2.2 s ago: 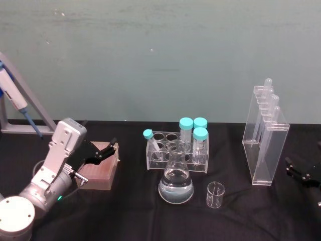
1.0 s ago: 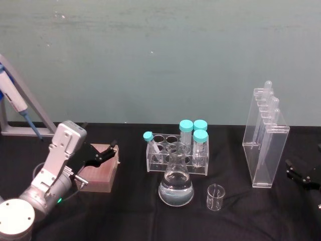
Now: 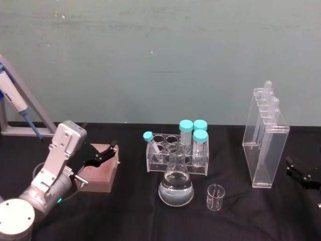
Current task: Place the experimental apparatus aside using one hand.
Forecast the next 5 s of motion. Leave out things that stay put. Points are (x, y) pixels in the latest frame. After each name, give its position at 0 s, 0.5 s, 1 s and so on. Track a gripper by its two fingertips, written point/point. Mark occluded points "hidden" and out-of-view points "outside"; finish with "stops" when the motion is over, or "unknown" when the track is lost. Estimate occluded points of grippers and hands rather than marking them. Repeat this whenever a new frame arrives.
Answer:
robot's right gripper: (290, 159)/outside (278, 158)/(311, 147) (264, 154)/(298, 144) (257, 145)/(292, 136) (261, 134)/(298, 127) (263, 128)/(300, 122) (260, 124)/(295, 119) (259, 124)/(294, 119) (257, 119)/(291, 115) (255, 119)/(290, 115) (254, 118)/(288, 114)

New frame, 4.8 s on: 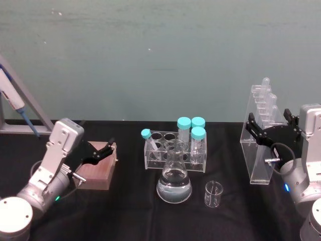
clear acrylic dropper rack: (262, 133) (262, 133) (262, 132) (262, 132) (264, 132) (261, 132) (260, 132) (261, 132) (267, 130) (279, 128) (290, 126)
robot's right gripper: (255, 118)/(289, 114) (253, 117)/(287, 113) (253, 117)/(286, 113) (253, 117)/(286, 113) (254, 116)/(284, 113) (259, 116)/(279, 113) (259, 116)/(279, 113) (259, 114)/(280, 111) (264, 112)/(285, 109) (274, 109)/(295, 107) (289, 106)/(311, 104)

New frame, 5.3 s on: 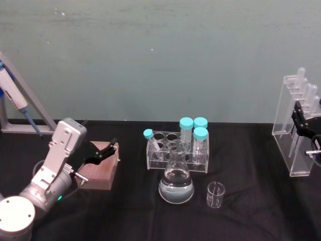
clear acrylic dropper rack: (297, 125) (307, 126) (315, 126) (317, 129) (319, 133) (318, 134) (318, 134) (317, 134) stops
robot's right gripper: (299, 106)/(320, 104) (316, 106)/outside outside outside outside outside outside stops

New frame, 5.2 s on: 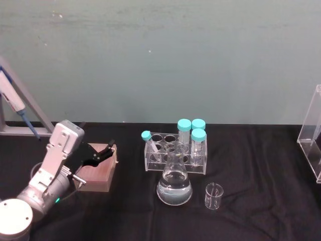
robot's right gripper: outside outside outside outside outside outside (320, 95)/outside (285, 104)/(320, 89) (252, 126)/(280, 110) (234, 149)/(258, 132) (220, 171)/(241, 151)

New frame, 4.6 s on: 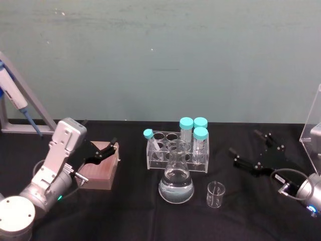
robot's right gripper: (231, 152)/(255, 135) (219, 174)/(239, 153) (212, 188)/(229, 164) (208, 193)/(224, 169) (205, 195)/(220, 170) (204, 198)/(219, 173) (203, 199)/(217, 175) (202, 201)/(217, 177) (202, 201)/(216, 178) (202, 201)/(216, 177) (204, 197)/(214, 181)

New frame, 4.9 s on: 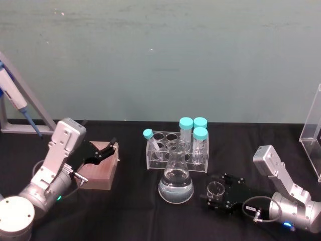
small glass beaker: (215, 194) (214, 193) (217, 190) (234, 167) (248, 152) (259, 142) (269, 140) (279, 142) (289, 144) (292, 144) (292, 143)
robot's right gripper: (203, 198)/(215, 180) (206, 194)/(212, 183) (208, 191)/(215, 180) (225, 163)/(235, 154) (243, 141)/(255, 134) (252, 134)/(265, 128) (263, 133)/(276, 129) (276, 136)/(290, 133) (282, 137)/(296, 134) (284, 137)/(298, 134) (286, 137)/(299, 134)

